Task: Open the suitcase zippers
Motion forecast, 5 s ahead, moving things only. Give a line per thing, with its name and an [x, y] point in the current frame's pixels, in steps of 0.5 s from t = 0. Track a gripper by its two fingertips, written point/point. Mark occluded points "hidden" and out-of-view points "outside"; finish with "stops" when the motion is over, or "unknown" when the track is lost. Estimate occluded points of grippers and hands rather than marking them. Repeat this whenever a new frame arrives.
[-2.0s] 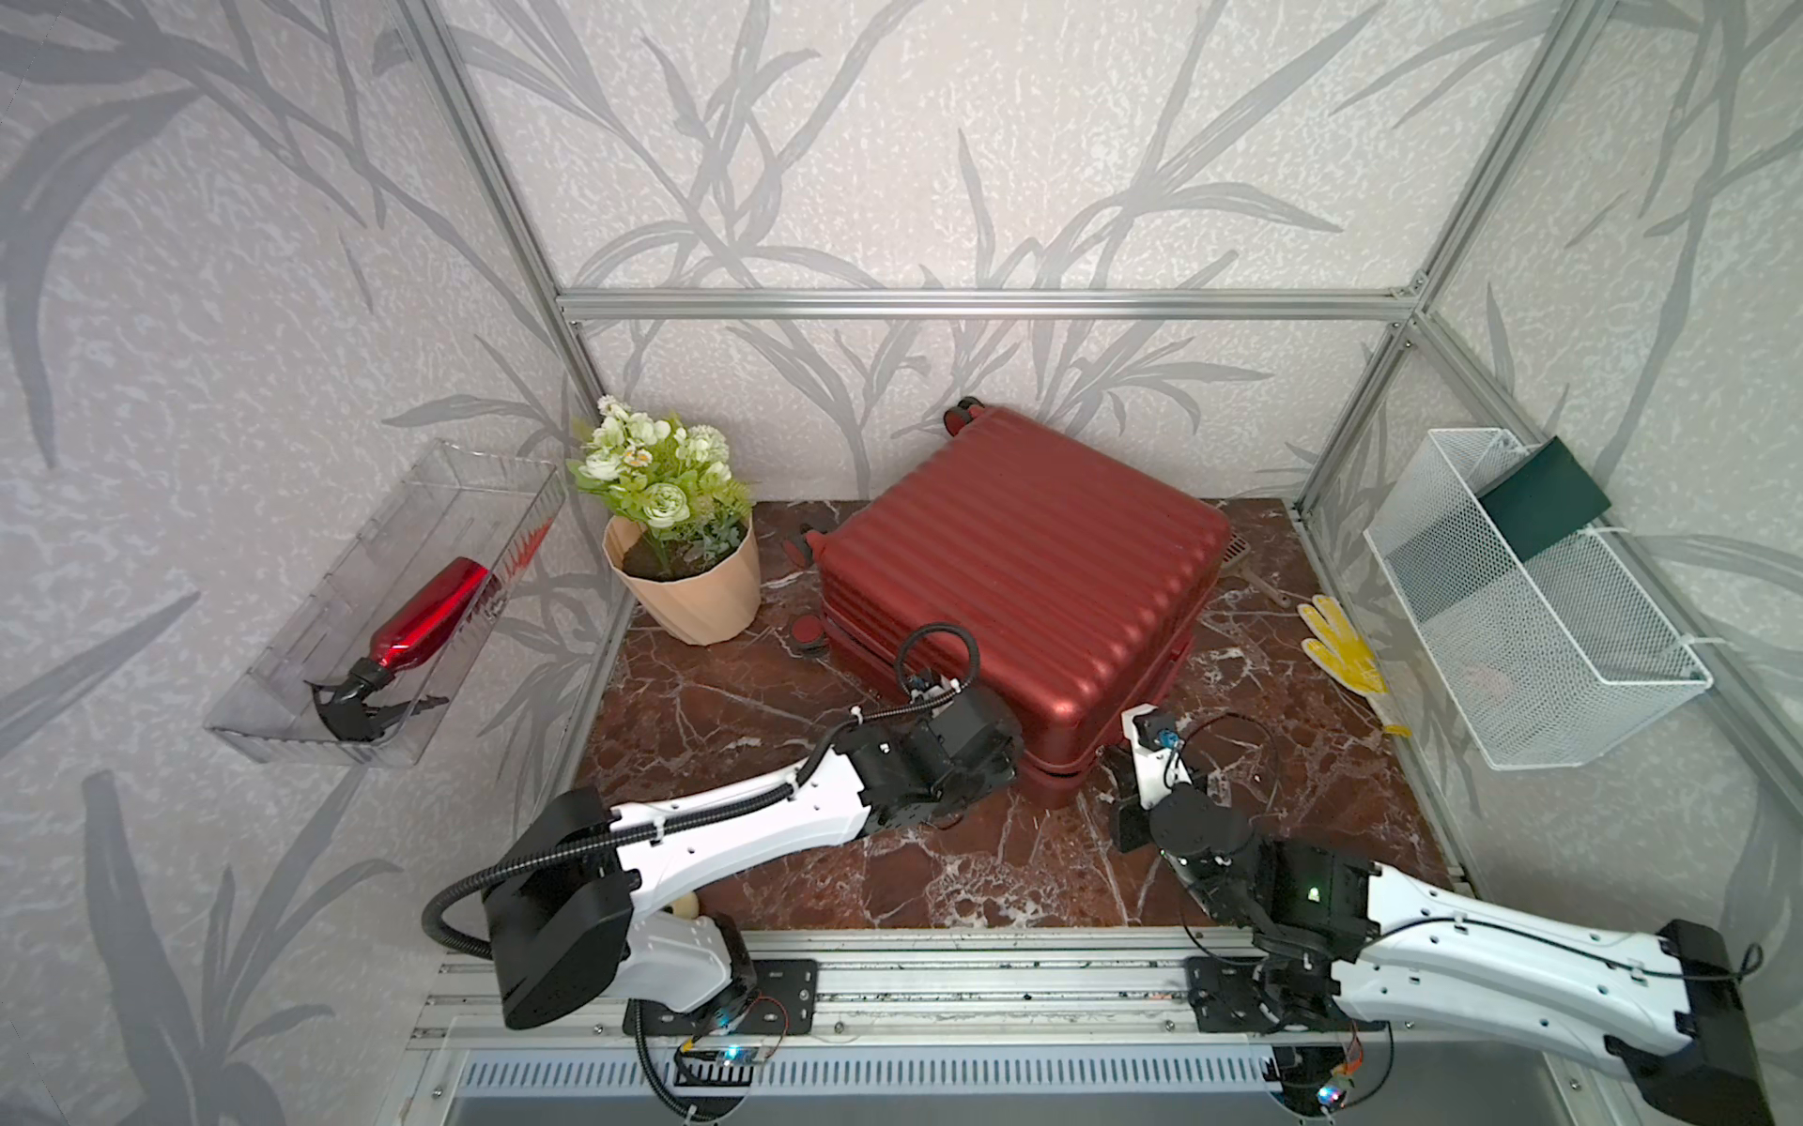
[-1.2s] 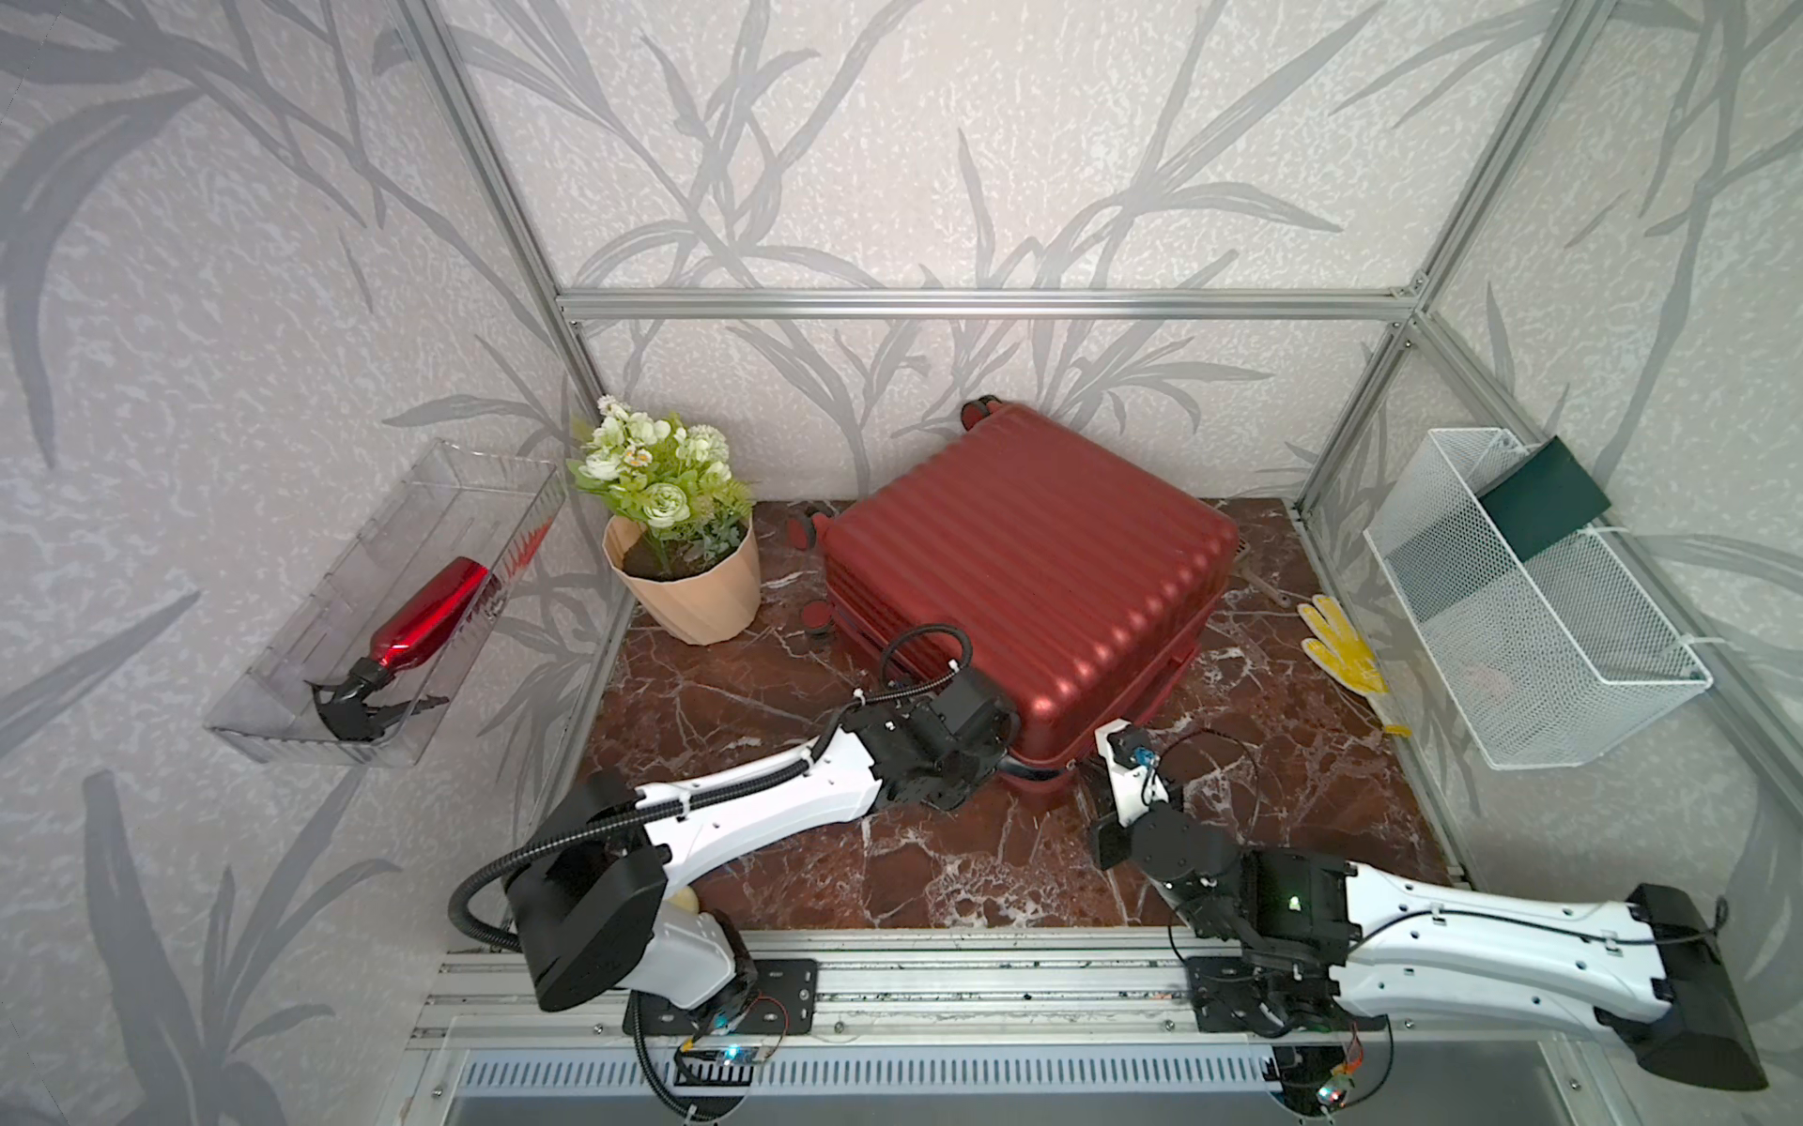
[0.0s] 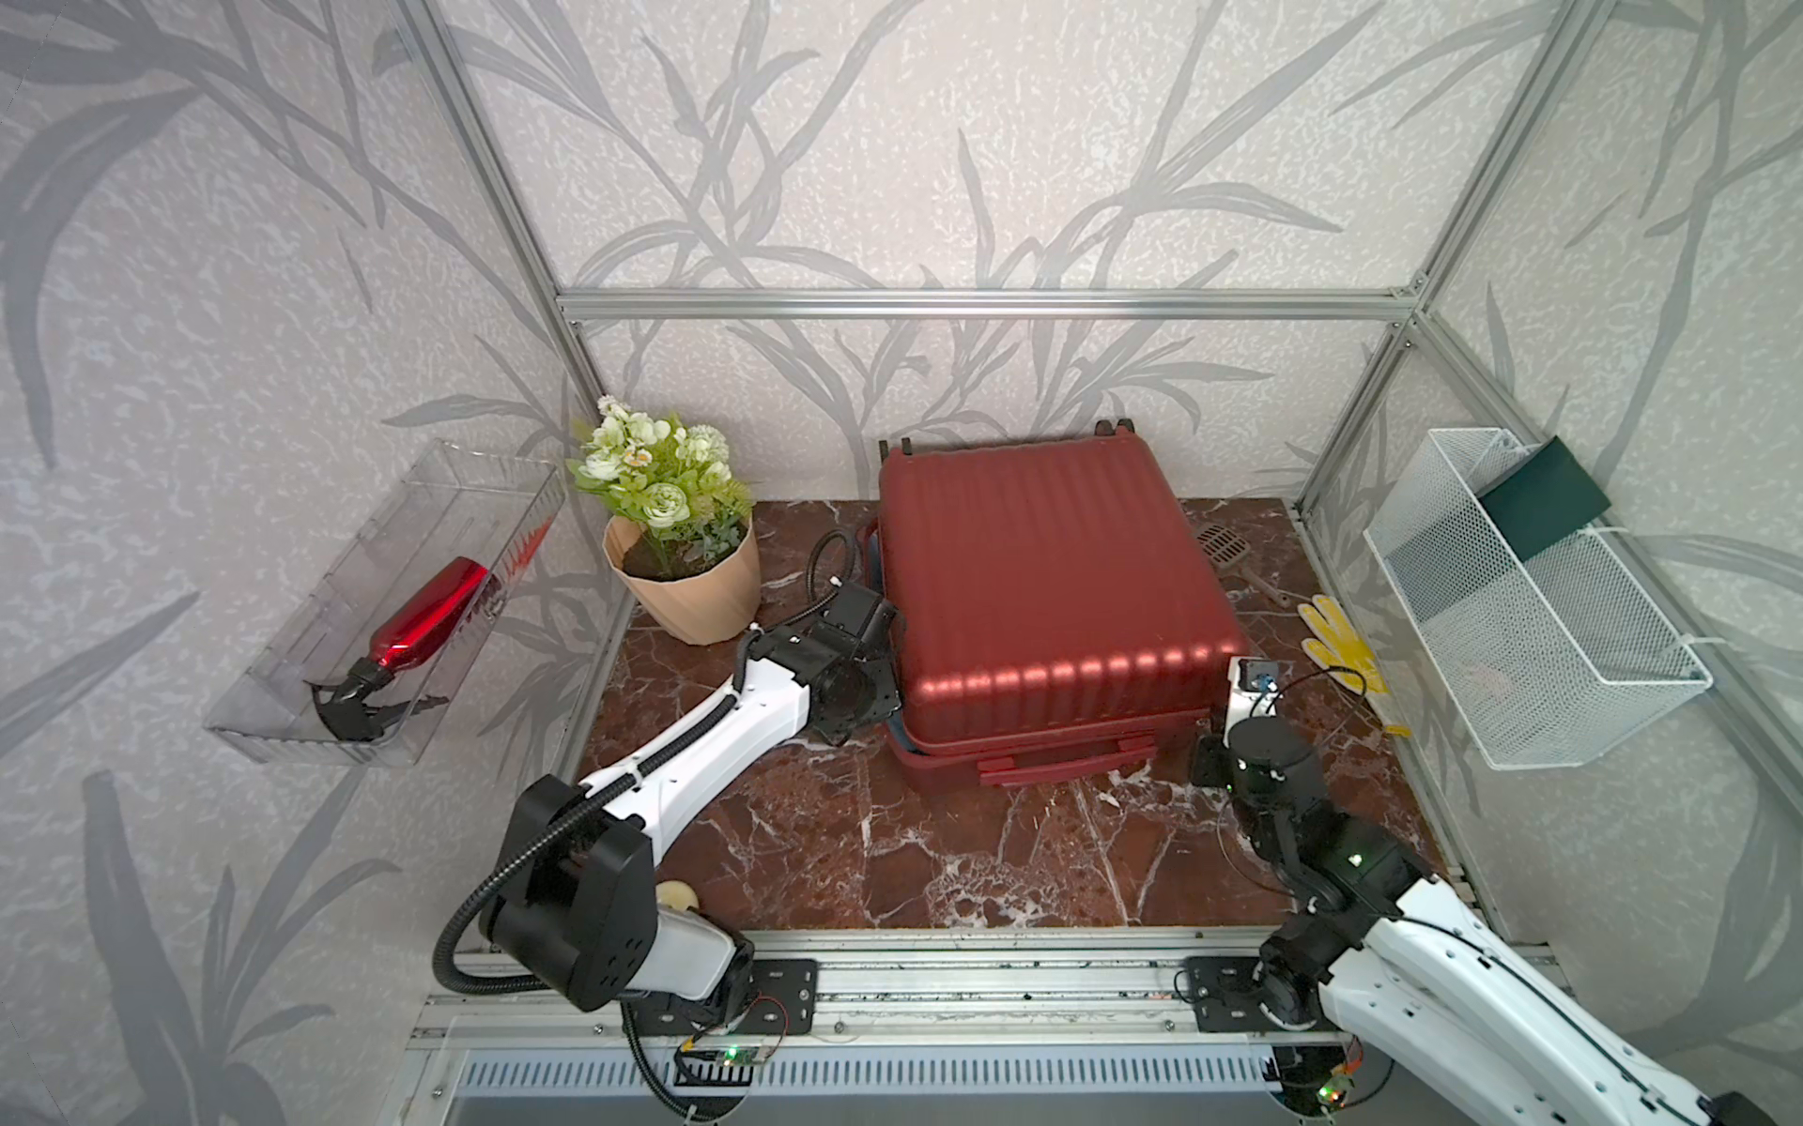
red hard-shell suitcase: [1051, 602] [1041, 605] [1012, 610] [1001, 609] [1012, 602] [1048, 591] [1071, 590] [1017, 600] [975, 605] stops
left gripper: [890, 695]/[893, 709] [908, 748]/[913, 759] [955, 760]/[962, 771] [979, 757]/[988, 768] [984, 745]/[992, 756] [974, 711]/[983, 722] [963, 685]/[971, 697] [918, 692]/[927, 704] [885, 704]/[893, 715] [870, 707]/[879, 718] [882, 600]/[891, 627]
right gripper: [1194, 735]/[1206, 726] [1142, 747]/[1153, 739] [1062, 759]/[1073, 753] [1041, 763]/[1053, 757] [1049, 763]/[1060, 757] [1054, 762]/[1065, 756] [1059, 764]/[1070, 758] [1071, 797]/[1082, 788] [1096, 780]/[1107, 771] [1099, 709]/[1107, 695] [1109, 709]/[1115, 684]

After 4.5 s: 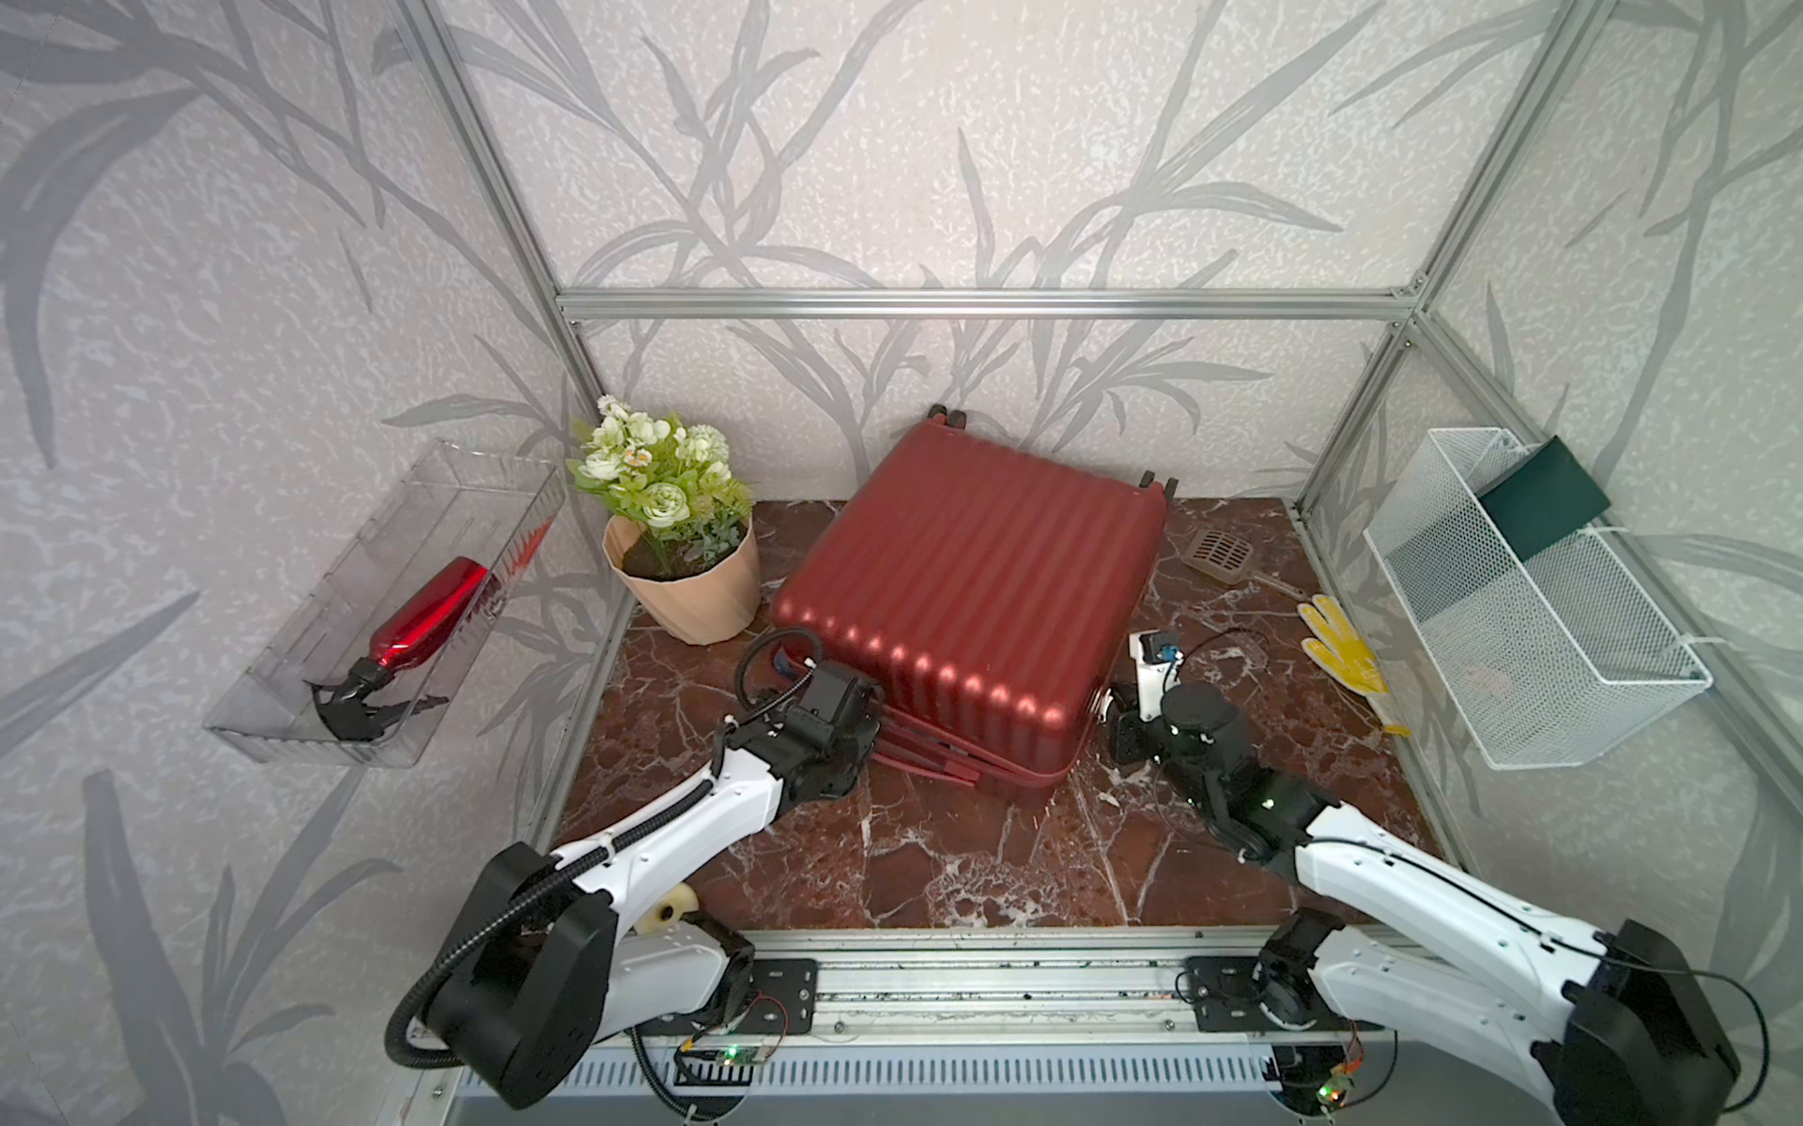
red hard-shell suitcase: [972, 602] [968, 606] [964, 610] [957, 607] [948, 603] [947, 602] [950, 602] [984, 598] [1063, 595] [1082, 600] [1082, 600]
left gripper: [870, 707]/[879, 718] [882, 600]/[891, 627] [894, 494]/[902, 536] [895, 498]/[904, 543] [893, 529]/[904, 574] [840, 501]/[851, 544] [845, 517]/[856, 555] [888, 556]/[900, 591] [964, 577]/[978, 618] [898, 508]/[911, 556] [901, 552]/[913, 597]
right gripper: [1099, 709]/[1107, 695] [1109, 709]/[1115, 684] [1119, 709]/[1122, 672] [1117, 660]/[1122, 625] [1111, 598]/[1119, 569] [1101, 607]/[1108, 575] [1066, 588]/[1080, 561] [1070, 523]/[1082, 492] [1111, 497]/[1120, 463] [1179, 615]/[1190, 576] [1189, 746]/[1206, 721]

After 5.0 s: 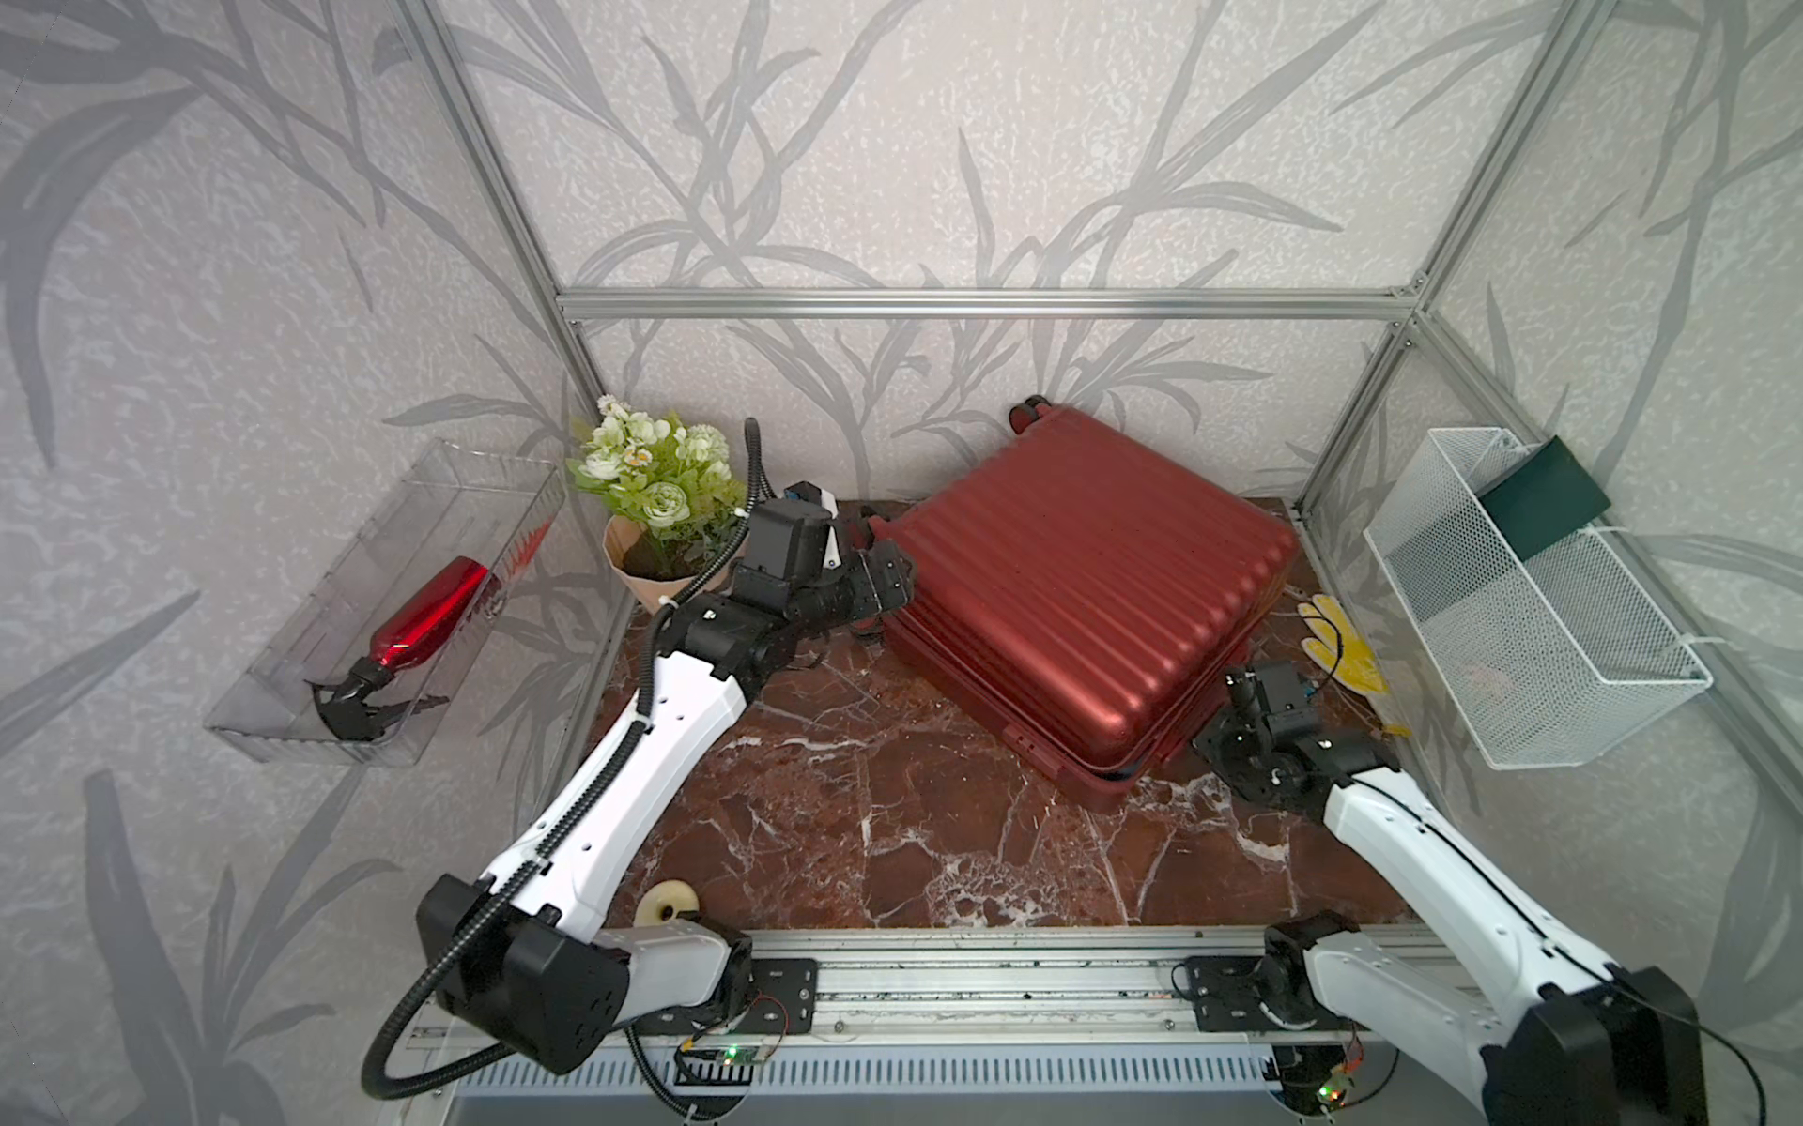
red hard-shell suitcase: [1082, 600] [1080, 600] [1079, 600] [1032, 607] [1001, 628] [997, 636] [997, 636] [995, 636] [992, 631] [990, 612] [986, 591]
left gripper: [901, 552]/[913, 597] [900, 558]/[910, 603] [899, 565]/[907, 610] [884, 549]/[894, 597] [854, 556]/[865, 602] [785, 613]/[812, 663] [769, 672]/[795, 710] [786, 688]/[805, 713] [787, 645]/[808, 675] [797, 566]/[817, 594] [811, 498]/[831, 521]
right gripper: [1189, 746]/[1206, 721] [1185, 733]/[1199, 711] [1181, 720]/[1192, 702] [1174, 681]/[1182, 664] [1167, 640]/[1171, 618] [1175, 665]/[1174, 631] [1177, 713]/[1166, 669] [1176, 732]/[1155, 684] [1188, 744]/[1168, 694] [1196, 761]/[1180, 713] [1149, 772]/[1147, 738]

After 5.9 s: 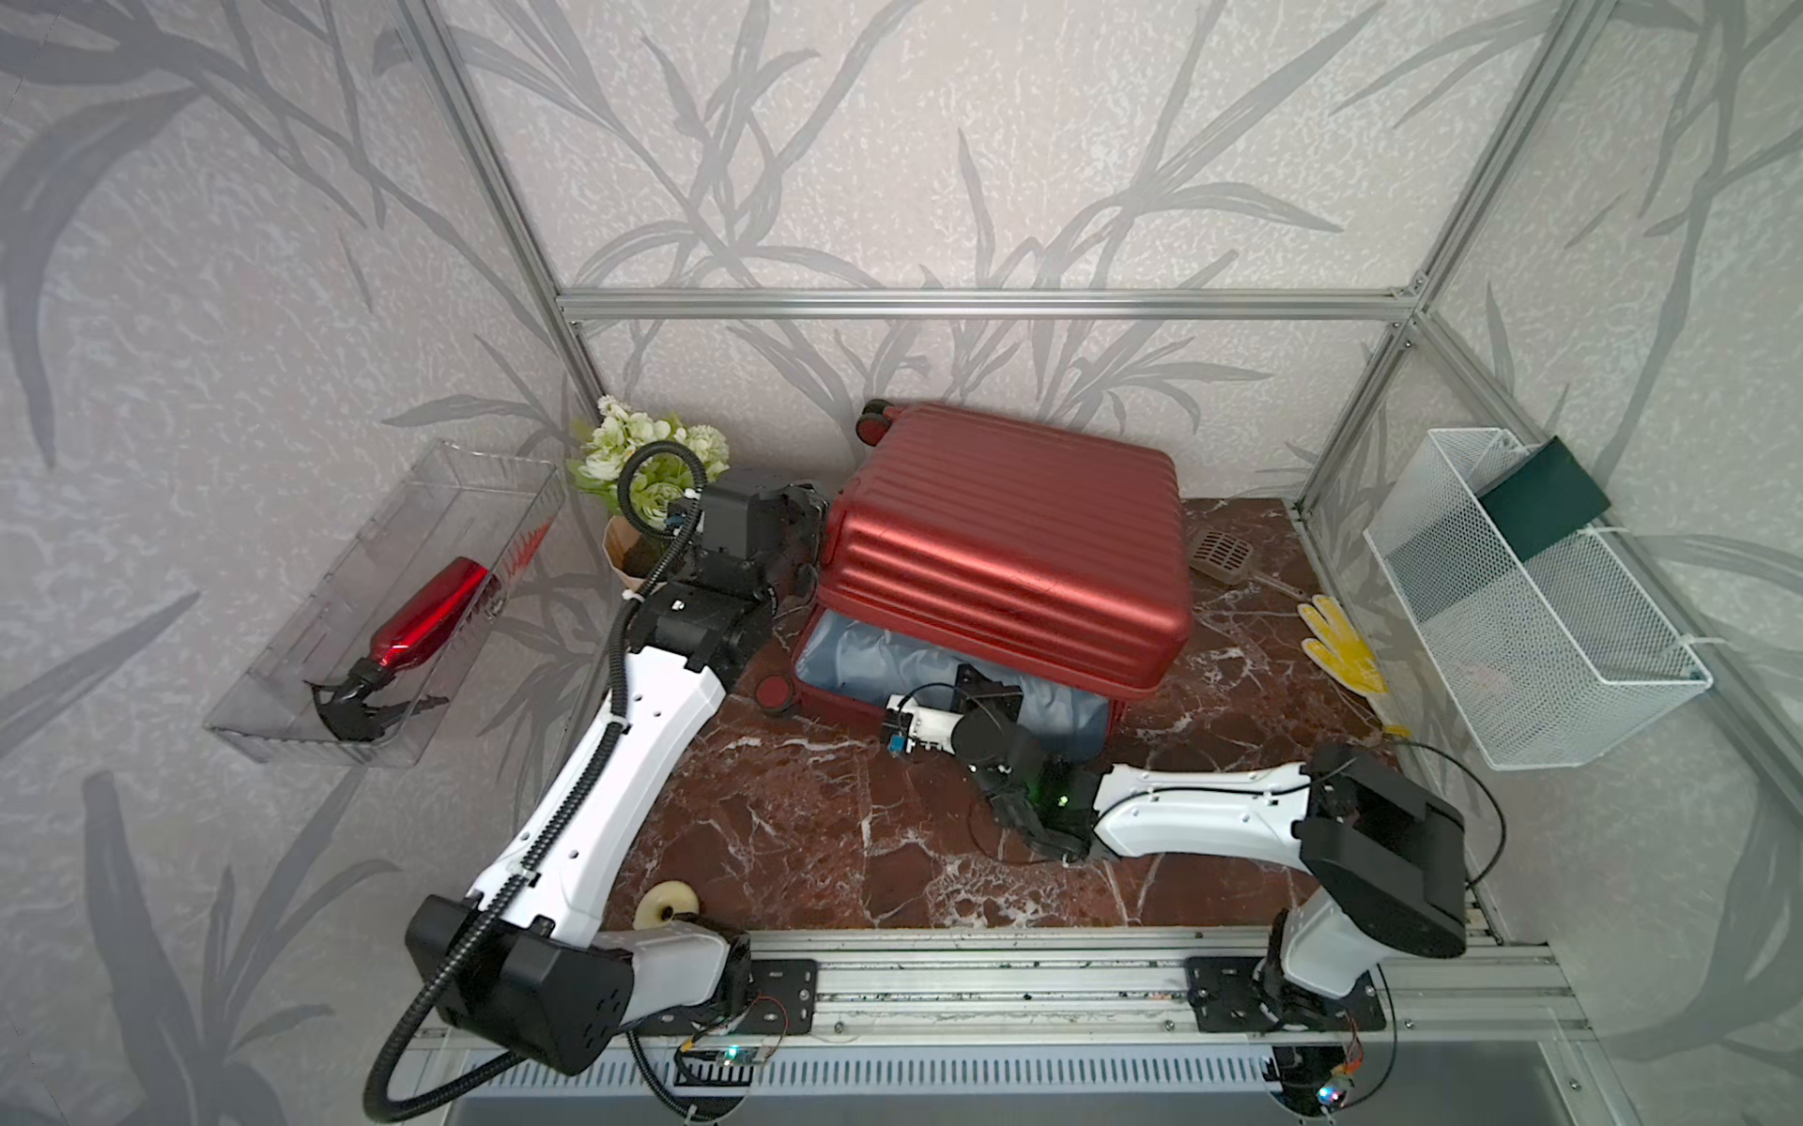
red hard-shell suitcase: [989, 591] [986, 594] [975, 535] [961, 510] stops
left gripper: [808, 487]/[831, 512] [783, 453]/[811, 484] [735, 425]/[775, 479] [794, 498]/[823, 552] [806, 529]/[823, 586] [780, 645]/[783, 684] [792, 685]/[793, 717] stops
right gripper: [958, 687]/[972, 664] [972, 580]/[989, 557] [961, 467]/[972, 442] [1003, 439]/[997, 411] [1000, 470]/[989, 434] [1175, 636]/[1169, 600] [1177, 711]/[1176, 675] [1157, 701]/[1155, 665] stops

